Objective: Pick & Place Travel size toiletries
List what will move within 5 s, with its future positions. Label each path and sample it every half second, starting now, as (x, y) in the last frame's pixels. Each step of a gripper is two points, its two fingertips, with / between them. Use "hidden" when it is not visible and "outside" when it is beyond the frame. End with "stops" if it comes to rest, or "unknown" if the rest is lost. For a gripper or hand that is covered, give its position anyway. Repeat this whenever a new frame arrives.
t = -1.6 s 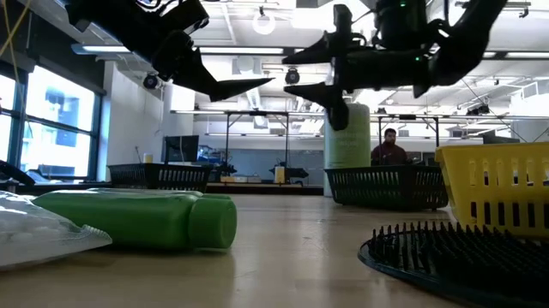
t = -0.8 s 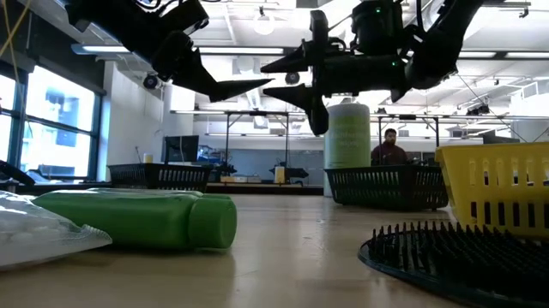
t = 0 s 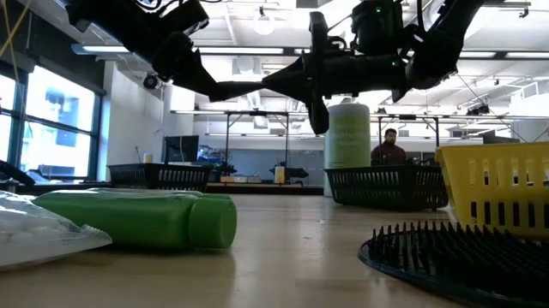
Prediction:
dark toiletry tube: (239, 89) (240, 89) (241, 90) (254, 92) (306, 92) (390, 90) (474, 88) (489, 110) (490, 147) (490, 159) (496, 159)
robot's left gripper: (225, 95)/(226, 96) (225, 95)/(226, 95) (226, 93)/(229, 93) (224, 72)/(228, 69) (215, 66)/(220, 61) stops
robot's right gripper: (263, 81)/(263, 81) (263, 81)/(263, 81) (263, 82)/(263, 82) (267, 91)/(267, 91) (317, 74)/(317, 74) (398, 70)/(397, 70) (464, 63)/(464, 63) (478, 72)/(478, 72) (473, 107)/(473, 107) (478, 117)/(477, 121) (507, 95)/(498, 118)

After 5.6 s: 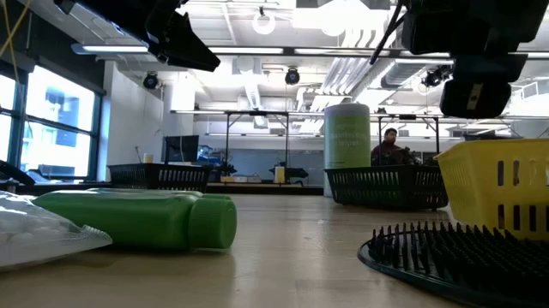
robot's left gripper: (215, 68)/(219, 63) (215, 68)/(219, 63) (215, 68)/(219, 62) (215, 68)/(219, 61) (215, 69)/(220, 60) (208, 81)/(214, 68) (185, 90)/(190, 72) (184, 103)/(195, 85) (162, 122)/(178, 117) (67, 172)/(78, 192) (20, 174)/(36, 197)
robot's right gripper: (520, 45)/(510, 71) (456, 45)/(446, 66) (353, 68)/(349, 80) (333, 64)/(331, 73) (333, 64)/(331, 73) (332, 67)/(330, 74) (333, 67)/(330, 74) (333, 67)/(330, 73) (334, 69)/(331, 75) (338, 74)/(334, 80) (339, 76)/(335, 82)

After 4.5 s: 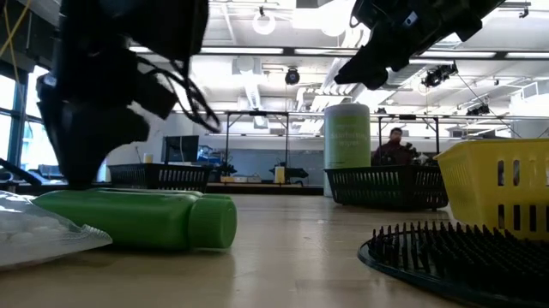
robot's left gripper: (67, 172)/(78, 192) (20, 174)/(36, 197) (10, 190)/(34, 213) (12, 207)/(24, 218) (29, 205)/(33, 210) (15, 208)/(20, 214) (19, 197)/(32, 211) (19, 190)/(28, 205) (13, 201)/(21, 216) outside (16, 202)/(18, 216)

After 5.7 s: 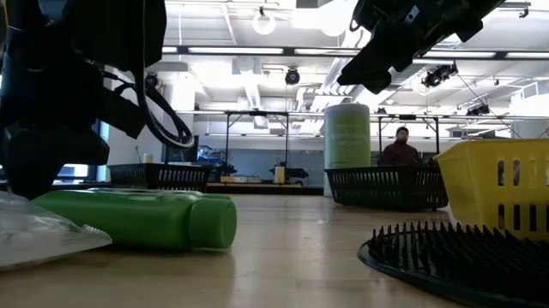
black oval brush in clear wrapper: hidden (30, 187) (69, 160) (116, 140) (162, 125) (184, 127) (183, 140) (176, 150) (169, 158) stops
robot's left gripper: (21, 217)/(21, 217) (70, 170)/(70, 170) (99, 118)/(99, 118) (120, 85)/(120, 85) (158, 77)/(158, 77) (192, 89)/(192, 89) (194, 96)/(194, 96) (181, 118)/(181, 118) (168, 130)/(168, 130) (170, 129)/(170, 129) (180, 114)/(184, 117)

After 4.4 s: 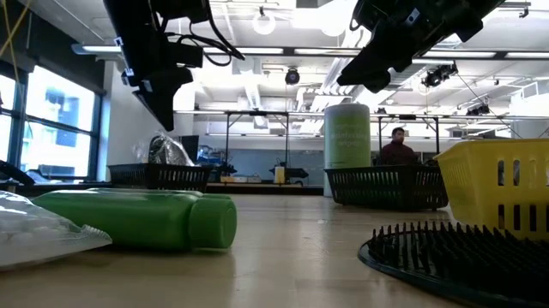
black oval brush in clear wrapper: (168, 160) (168, 160) (168, 160) (168, 160) (163, 175) hidden hidden hidden hidden hidden hidden
robot's left gripper: (170, 129)/(170, 129) (173, 123)/(176, 126) (207, 105)/(212, 103) (180, 139)/(181, 139) (154, 161)/(154, 161) (204, 127)/(204, 127) (246, 93)/(246, 93) (250, 87)/(250, 87) (264, 88)/(264, 88) (224, 75)/(224, 75) (184, 65)/(184, 65)
robot's right gripper: (340, 75)/(337, 81) (340, 75)/(337, 81) (340, 74)/(336, 80) (340, 74)/(336, 80) (340, 74)/(336, 80) (338, 71)/(335, 78) (335, 67)/(332, 74) (330, 58)/(327, 66) (324, 45)/(322, 54) (314, 6)/(312, 18) outside

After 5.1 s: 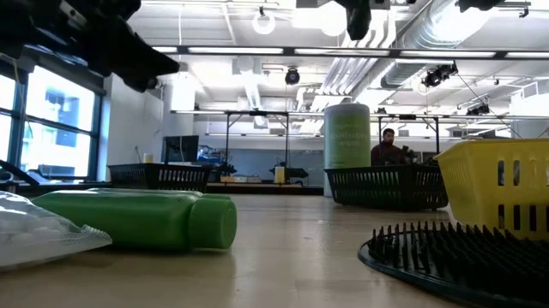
green travel-size bottle: (154, 210) (154, 210) (154, 210) (154, 210) (154, 210) (154, 210) (154, 210) (154, 210) (157, 209) (170, 208) (172, 208)
robot's left gripper: (178, 65)/(178, 65) (168, 66)/(168, 66) (149, 52)/(149, 52) (133, 56)/(133, 56) stops
robot's right gripper: outside outside outside outside outside outside (133, 38)/(156, 75) (121, 111)/(157, 137) (149, 169)/(177, 178) (153, 220)/(183, 217) (156, 222)/(184, 218)

